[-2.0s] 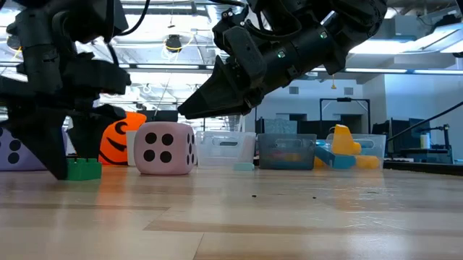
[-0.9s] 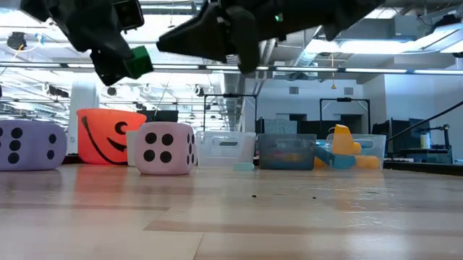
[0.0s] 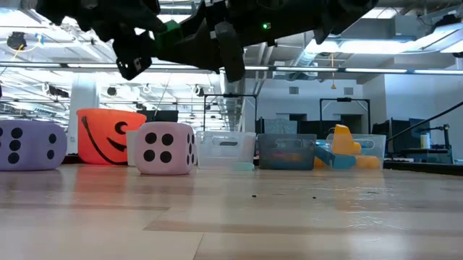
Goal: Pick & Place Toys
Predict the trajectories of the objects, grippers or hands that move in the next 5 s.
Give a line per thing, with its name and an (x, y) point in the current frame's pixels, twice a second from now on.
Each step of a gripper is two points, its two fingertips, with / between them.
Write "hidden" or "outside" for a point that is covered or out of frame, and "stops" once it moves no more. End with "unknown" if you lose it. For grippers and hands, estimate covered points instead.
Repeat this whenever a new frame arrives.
green toy block: (168, 36) (165, 43) (172, 49) (221, 55) hidden hidden hidden hidden hidden hidden hidden
robot's left gripper: (168, 51)/(165, 33) (167, 59)/(164, 41) (163, 57)/(155, 25) (179, 56)/(178, 43) (179, 64)/(183, 56) (181, 63)/(187, 54) (166, 55)/(152, 37) (178, 63)/(177, 59) (179, 67)/(180, 63) stops
robot's right gripper: (158, 52)/(163, 37) (159, 50)/(162, 40) (170, 56)/(172, 51) (218, 64)/(223, 60) (262, 91)/(272, 89) (243, 95)/(258, 97) (238, 53)/(248, 59) (250, 120)/(260, 119) (246, 124)/(251, 126) (247, 132)/(248, 132) (229, 173)/(229, 173)

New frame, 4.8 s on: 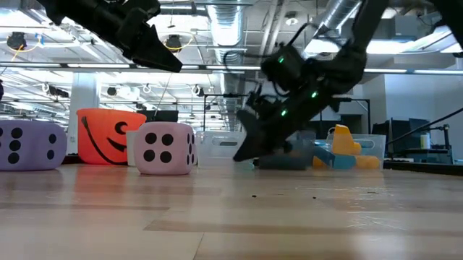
small teal box: (244, 167) (244, 167) (244, 167) (244, 167) (239, 167) (230, 168) (239, 170) (244, 170) stops
clear plastic bin: (226, 149) (216, 149) stops
robot's left gripper: (179, 70)/(181, 67) (179, 70)/(181, 67) (179, 70)/(181, 66) (180, 69)/(182, 65) (180, 68)/(182, 64) (180, 69)/(182, 65) (181, 66)/(184, 62) (184, 59)/(187, 54) stops
robot's right gripper: (237, 160)/(238, 160) (227, 173)/(227, 173) (239, 133)/(239, 133) (251, 151)/(251, 151) (245, 164)/(245, 164) (235, 174)/(235, 174) (252, 158)/(252, 158) (255, 155)/(255, 155) (251, 156)/(247, 149) (247, 155)/(241, 149) (239, 154)/(233, 151)

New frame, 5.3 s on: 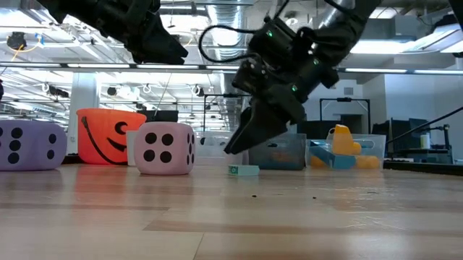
small teal box: (244, 170) (244, 170) (244, 170) (244, 170) (245, 169) (271, 116) hidden hidden hidden hidden hidden
robot's left gripper: (183, 62)/(187, 55) (183, 62)/(187, 55) (183, 62)/(187, 55) (183, 62)/(186, 56) (183, 62)/(187, 55) (183, 62)/(187, 55) (183, 62)/(187, 55) (184, 59)/(188, 53) (162, 63)/(150, 54) (64, 67)/(6, 45) outside
robot's right gripper: (230, 151)/(224, 152) (233, 153)/(229, 153) (222, 190)/(218, 187) (224, 194)/(221, 191) (221, 186)/(221, 187) (242, 129)/(246, 128) (268, 104)/(275, 103) (253, 118)/(272, 121) (213, 89)/(220, 108) (138, 157)/(159, 159) (106, 154)/(130, 149)

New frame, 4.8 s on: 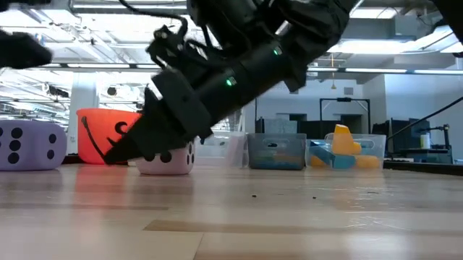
yellow toy block: hidden hidden hidden (98, 14) hidden (163, 1) (165, 2) (172, 6) (179, 9) (180, 14) (182, 14)
robot's left gripper: outside outside outside (51, 76)/(28, 70) outside outside (184, 1)/outside (192, 11)/outside (193, 17)/(194, 4) (191, 26)/(193, 14) (195, 21)/(197, 7)
robot's right gripper: (109, 160)/(133, 155) (113, 163)/(136, 156) (113, 163)/(137, 157) (117, 121)/(144, 129) (162, 18)/(185, 10) (168, 14)/(191, 4) (172, 17)/(193, 4) (174, 17)/(197, 4) (174, 16)/(197, 2) (174, 10)/outside (174, 11)/outside

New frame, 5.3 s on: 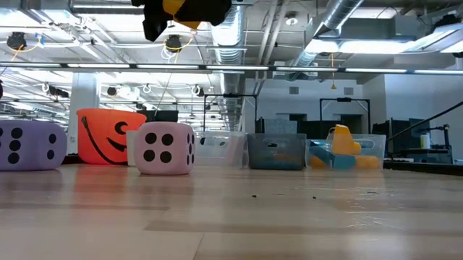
yellow toy block: (184, 8) (182, 4) (182, 5) (187, 9) (199, 18) (264, 60) (320, 89) (338, 131) (343, 142) (346, 144) (347, 144)
robot's left gripper: (198, 14)/outside (198, 10)/outside (198, 11)/outside (197, 14)/outside (170, 5)/outside (153, 16)/outside (164, 40)/(165, 27) (166, 57)/(166, 48) (166, 54)/(164, 47) (136, 61)/(128, 47) outside
robot's right gripper: (179, 18)/outside (180, 19)/(200, 0) (181, 16)/(199, 0) (180, 14)/outside (188, 19)/(205, 2) (255, 67)/(269, 52) (317, 93)/(337, 88) (320, 122)/(343, 116) (276, 115)/(295, 116) (215, 69)/(230, 80) (166, 103)/(186, 94)

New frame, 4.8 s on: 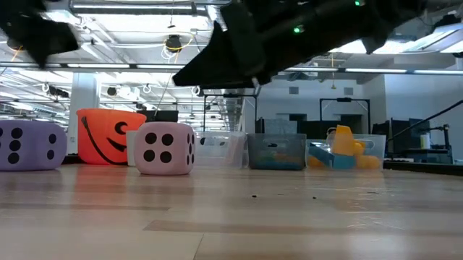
orange and white card box: hidden hidden hidden (49, 184) (88, 177) (117, 173) (118, 173) (105, 173) (92, 174) (78, 175) (69, 176)
robot's left gripper: (56, 69)/(27, 39) outside outside outside (107, 171)/(107, 171) (132, 158)/(132, 158) (166, 144)/(166, 144) (103, 158)/(103, 158) (65, 162)/(65, 162) (63, 149)/(63, 149) (18, 110)/(18, 110)
robot's right gripper: (179, 79)/(201, 85) (170, 122)/(187, 105) (180, 134)/(195, 116) (180, 135)/(195, 117) (163, 105)/(186, 105) (152, 102)/(176, 114) (183, 142)/(203, 141) (143, 181)/(167, 177) (136, 183)/(161, 178) stops

